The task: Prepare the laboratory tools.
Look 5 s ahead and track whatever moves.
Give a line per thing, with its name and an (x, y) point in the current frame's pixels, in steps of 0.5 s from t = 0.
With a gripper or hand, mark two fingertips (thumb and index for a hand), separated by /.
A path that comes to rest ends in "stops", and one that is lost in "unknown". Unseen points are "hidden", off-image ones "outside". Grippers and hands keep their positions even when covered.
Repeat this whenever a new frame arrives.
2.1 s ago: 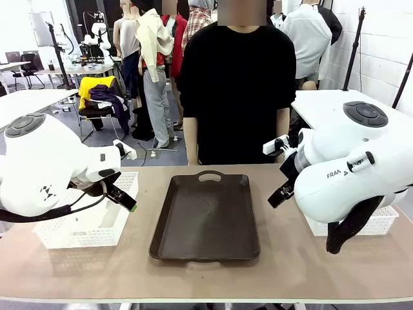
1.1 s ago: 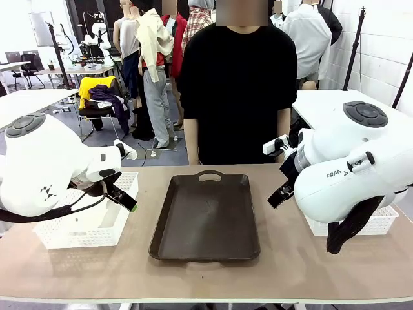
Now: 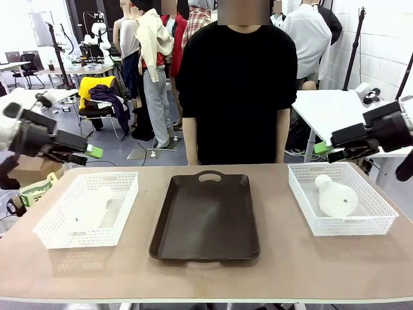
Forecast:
hand on the right: outside outside outside (321, 152)/(326, 154) (318, 133)/(327, 144) (303, 143)/(319, 161) (301, 141)/(319, 159) (299, 138)/(317, 157) (298, 135)/(315, 153) (296, 136)/(314, 149) (295, 140)/(306, 151)
robot's left gripper: (104, 156)/(89, 162) (78, 150)/(80, 170) (73, 156)/(78, 177) stops
robot's right gripper: (329, 159)/(316, 150) (345, 160)/(347, 139) (339, 166)/(343, 145) (341, 167)/(343, 146) (340, 167)/(343, 147) (341, 167)/(343, 147) (341, 167)/(343, 147) (351, 159)/(343, 142) (357, 150)/(331, 149) (345, 167)/(318, 170) (341, 178)/(313, 179)

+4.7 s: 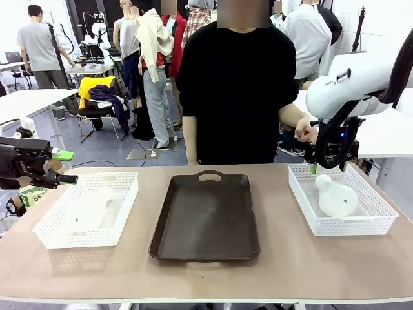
translucent conical flask with white cap: (336, 197) (336, 197) (336, 197) (336, 197) (339, 197) (339, 197) (339, 197) (344, 195) (350, 189) (355, 180) (356, 180)
hand on the left: outside outside outside outside outside outside outside (208, 156)/(205, 158) (210, 155)/(203, 162) (211, 153)/(201, 167) (211, 152)/(199, 168)
hand on the right: (296, 137)/(314, 147) (294, 141)/(301, 153) (281, 164)/(288, 169) outside outside outside outside outside outside outside outside
robot's right gripper: (342, 171)/(314, 173) (339, 181)/(312, 181) (344, 186)/(317, 186) (341, 187)/(319, 187) (336, 188)/(320, 188) (336, 188)/(321, 188) (336, 188)/(320, 188) (339, 184)/(323, 184) (355, 168)/(338, 168) (358, 159)/(341, 160) (358, 162)/(341, 162)

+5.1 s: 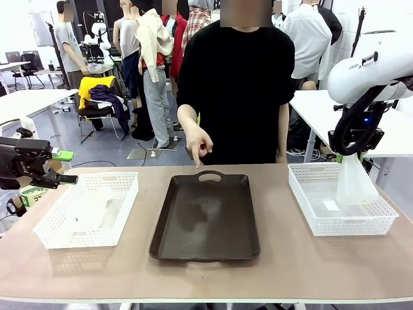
translucent conical flask with white cap: (356, 180) (346, 166) (310, 140) (268, 139) (241, 155) (235, 161) (235, 161) (235, 161) (235, 161) (235, 161) (230, 159)
hand on the left: (210, 152)/(198, 168) (209, 149)/(199, 165) (203, 145)/(190, 154) (185, 123)/(170, 106) (177, 110)/(148, 72) (178, 116)/(144, 74) (178, 125)/(149, 82) (174, 135)/(154, 88) (146, 150)/(158, 141) (166, 146)/(155, 146) (180, 146)/(158, 146)
robot's right gripper: (358, 162)/(341, 162) (345, 147)/(328, 149) (312, 112)/(297, 116) (257, 118)/(244, 123) (230, 139)/(217, 145) (227, 144)/(214, 149) stops

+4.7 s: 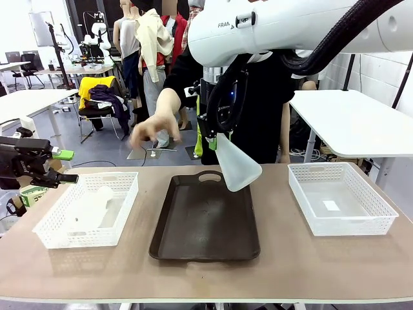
translucent conical flask with white cap: (235, 161) (226, 158) (218, 154) (209, 150) (196, 153) (192, 157) (193, 168) (190, 176) (194, 182) (195, 184) (195, 185)
hand on the left: (179, 141)/(154, 141) (181, 149)/(160, 150) (182, 157)/(167, 159) (184, 164)/(174, 168) outside outside outside outside outside outside outside
robot's right gripper: (227, 144)/(214, 149) (227, 144)/(214, 149) (225, 143)/(212, 148) (200, 133)/(193, 141) (188, 136)/(182, 146) (193, 139)/(188, 146) (189, 150)/(184, 157) (188, 158)/(184, 165) (190, 163)/(187, 171) (192, 167)/(188, 175) (201, 166)/(195, 178)

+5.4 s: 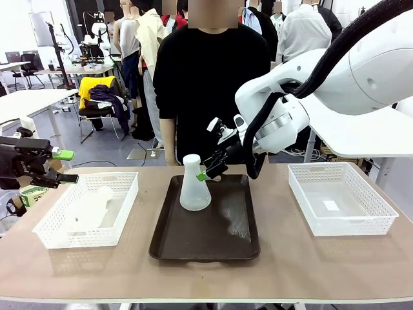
hand on the left: outside outside outside outside (131, 134)/(128, 138) (140, 148)/(124, 158) (141, 150)/(122, 161) (140, 149)/(121, 159) (140, 150)/(122, 160) (140, 151)/(122, 160) outside
robot's left gripper: (74, 158)/(79, 179) (74, 158)/(79, 179) (74, 158)/(79, 179) (74, 158)/(78, 179) (74, 158)/(78, 179) (74, 158)/(78, 179) (74, 158)/(79, 179) (73, 147)/(67, 155) (92, 172)/(77, 163) (109, 187)/(87, 181) (119, 189)/(96, 188)
robot's right gripper: (204, 167)/(198, 179) (204, 167)/(197, 179) (206, 167)/(199, 178) (244, 166)/(239, 175) (274, 159)/(267, 166) (279, 160)/(270, 166) stops

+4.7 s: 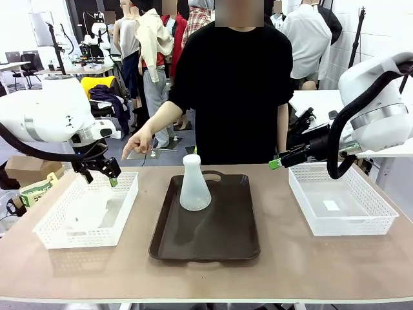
translucent conical flask with white cap: (88, 209) (88, 209) (88, 209) (88, 209) (87, 210) (86, 210) (86, 210) (85, 208) (80, 197) (71, 187) (68, 187)
hand on the right: outside outside outside outside outside outside outside outside (252, 146)/(253, 155) (235, 144)/(230, 156) (228, 157)/(224, 173)
robot's left gripper: (115, 186)/(92, 183) (120, 192)/(97, 192) (118, 194)/(94, 194) (116, 199)/(97, 199) (112, 200)/(99, 200) (112, 201)/(99, 200) (112, 201)/(99, 200) (112, 201)/(99, 200) (108, 187)/(95, 187) (101, 176)/(87, 176) (100, 177)/(86, 177)

